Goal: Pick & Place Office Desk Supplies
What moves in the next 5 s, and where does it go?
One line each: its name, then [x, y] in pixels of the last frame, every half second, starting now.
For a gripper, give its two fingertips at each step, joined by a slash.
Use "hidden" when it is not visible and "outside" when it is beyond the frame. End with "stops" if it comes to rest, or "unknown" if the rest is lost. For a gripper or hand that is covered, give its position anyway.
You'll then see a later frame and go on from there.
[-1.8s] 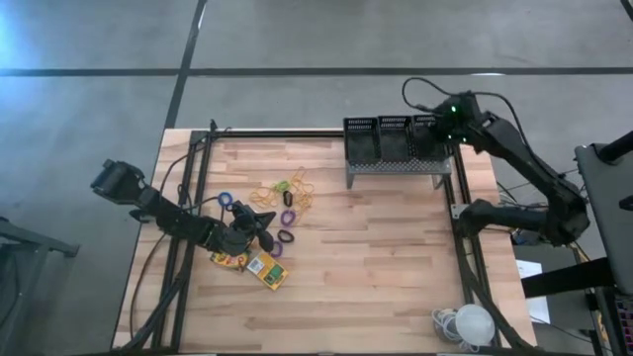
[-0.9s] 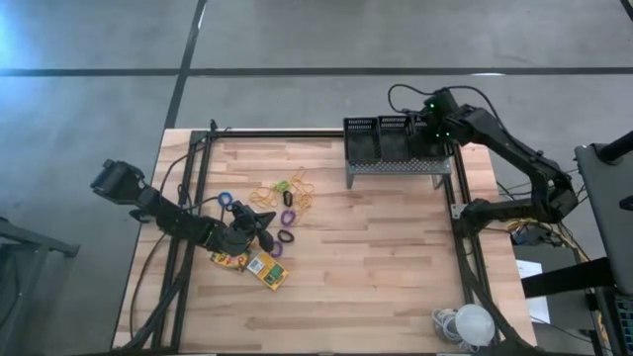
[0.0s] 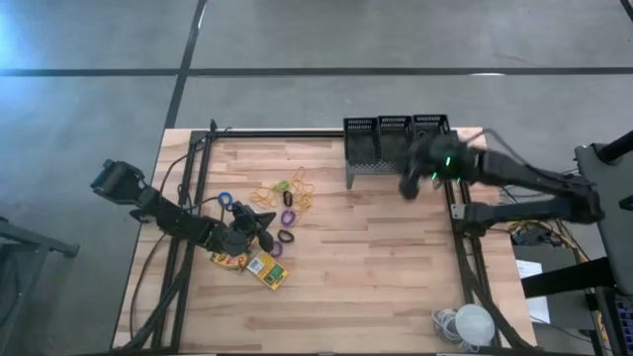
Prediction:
yellow crayon box: hidden [249, 218] [249, 218] [249, 218] [249, 218] [251, 223] [277, 240] [289, 249] [300, 247] [330, 240] [352, 226]
black hair tie: [286, 236] [286, 236] [286, 236] [286, 236] [286, 236] [286, 236] hidden hidden hidden [309, 249] [309, 249]
robot's left gripper: [276, 214]/[276, 215] [278, 236]/[279, 236] [247, 236]/[247, 239] [243, 233]/[244, 242] [247, 231]/[247, 240] [254, 240]/[254, 240] [280, 252]/[280, 252] [288, 250]/[288, 251] [298, 242]/[299, 247] [308, 236]/[309, 251] [324, 229]/[326, 243]
robot's right gripper: [387, 169]/[390, 163] [357, 249]/[356, 241] [351, 256]/[350, 249] [351, 254]/[350, 248] [351, 254]/[350, 248] [348, 254]/[347, 249] [319, 257]/[315, 245] [298, 256]/[295, 245] [303, 254]/[302, 253] [334, 244]/[334, 242] [347, 231]/[346, 229]

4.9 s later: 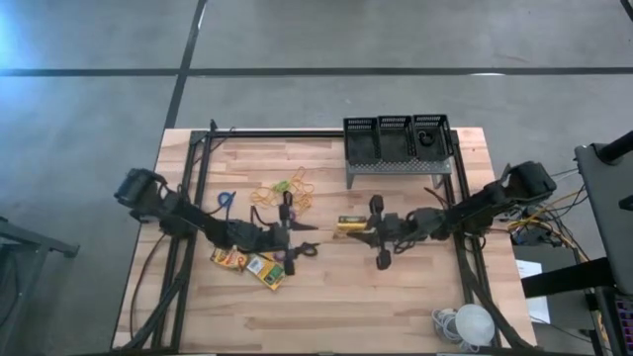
yellow crayon box: [352, 225] [354, 228] [355, 229] [356, 229] [359, 225] [364, 214] [369, 203] [371, 201] [372, 204] [372, 206] [379, 197]
robot's left gripper: [319, 229]/[321, 244] [336, 228]/[339, 247] [339, 217]/[342, 231] [351, 229]/[351, 235] [359, 225]/[359, 227] [363, 206]/[363, 208] [370, 196]/[371, 199] [371, 203]/[371, 205] stops
robot's right gripper: [347, 232]/[346, 230] [350, 233]/[350, 231] [350, 236]/[350, 234] [350, 236]/[350, 234] [360, 241]/[360, 232] [372, 225]/[374, 214] [387, 207]/[390, 197] [378, 210]/[380, 200] [383, 211]/[384, 201] [376, 214]/[378, 200] [374, 209]/[374, 208]

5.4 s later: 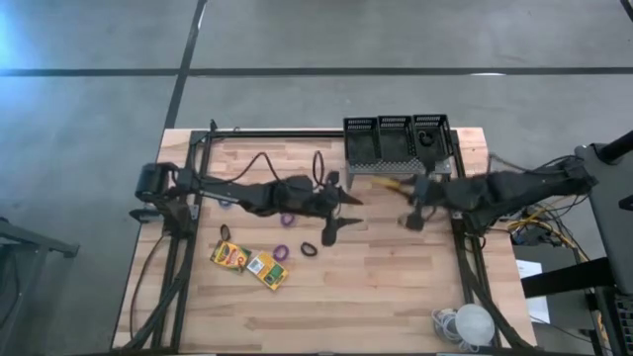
yellow crayon box: [389, 185] [396, 130] [394, 129] [392, 134] [392, 138] [395, 142] stops
robot's left gripper: [363, 205]/[362, 222] [364, 208]/[363, 224] [363, 209]/[363, 225] [363, 210]/[363, 225] [363, 210]/[363, 225] [363, 211]/[363, 226] [363, 211]/[363, 226] [347, 209]/[347, 225] [304, 226]/[308, 239] [271, 236]/[277, 245] [231, 223]/[241, 229]
robot's right gripper: [388, 183]/[388, 182] [399, 129]/[399, 128] [394, 128]/[395, 127] [390, 130]/[391, 130] [390, 134]/[391, 134] [393, 134]/[400, 132] [402, 116]/[410, 112] [370, 191]/[373, 182] [343, 259]/[344, 250] [314, 258]/[316, 251] [311, 250]/[312, 244]

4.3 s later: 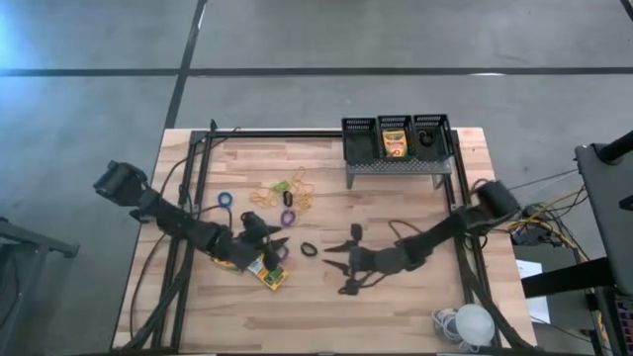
black hair tie: hidden hidden hidden hidden hidden [315, 225] [333, 234] [334, 235] [335, 235] [338, 232] [344, 214]
robot's left gripper: [282, 230]/[288, 240] [240, 223]/[249, 230] [223, 225]/[233, 231] [229, 234]/[234, 236] [282, 228]/[282, 228] [321, 228]/[321, 228] [336, 239]/[336, 239] [337, 238]/[337, 238] [336, 237]/[336, 239] [335, 232]/[335, 244] [332, 232]/[334, 244]
robot's right gripper: [322, 260]/[323, 252] [311, 253]/[313, 246] [310, 250]/[311, 244] [310, 249]/[311, 244] [322, 242]/[323, 238] [337, 230]/[338, 221] [338, 233]/[339, 223] [337, 241]/[336, 230] [330, 237]/[330, 233] [332, 232]/[332, 231] [342, 224]/[342, 224]

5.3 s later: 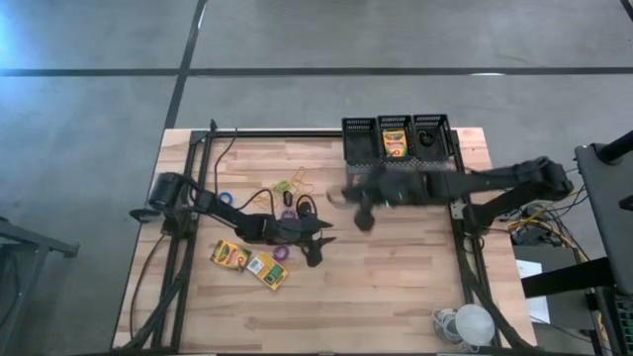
black hair tie: [309, 249] [309, 249] [309, 249] [309, 249] [309, 249] [309, 249] [309, 249] [310, 250] [312, 250] [335, 225] [358, 199]
black hair tie: [346, 192] hidden hidden [366, 147] stops
robot's left gripper: [333, 227]/[336, 239] [332, 229]/[335, 241] [331, 230]/[334, 242] [331, 230]/[334, 242] [326, 229]/[329, 241] [295, 214]/[300, 224] [276, 206]/[281, 214] stops
robot's right gripper: [343, 190]/[343, 190] [353, 129]/[353, 129] [354, 129]/[357, 126] [355, 125]/[363, 119] [337, 166]/[341, 158] [323, 220]/[325, 212] [318, 248]/[319, 236] [305, 259]/[305, 249] [313, 259]/[313, 257] [318, 281]/[317, 280] [341, 202]/[341, 201]

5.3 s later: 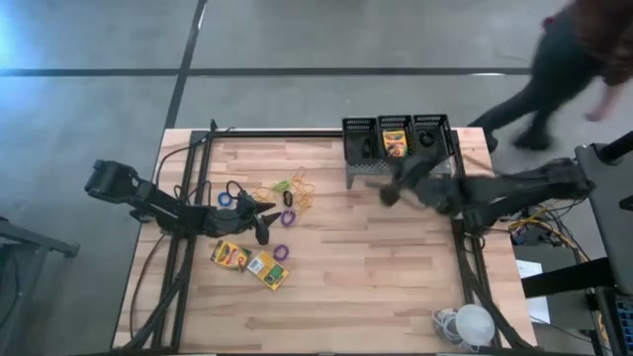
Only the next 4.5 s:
black hair tie: [372, 184] hidden hidden hidden hidden [427, 138] stops
robot's left gripper: [276, 206]/[282, 214] [276, 206]/[282, 214] [276, 206]/[282, 214] [276, 206]/[282, 214] [276, 206]/[282, 214] [276, 206]/[282, 214] [277, 205]/[282, 213] [278, 205]/[283, 213] [280, 207]/[284, 217] [257, 220]/[264, 228]
robot's right gripper: [387, 157]/[388, 156] [430, 131]/[431, 130] [425, 130]/[426, 130] [425, 135]/[426, 134] [423, 134]/[430, 132] [398, 128]/[403, 124] [358, 214]/[359, 209] [351, 239]/[351, 236] [348, 246]/[347, 243] [350, 250]/[350, 247]

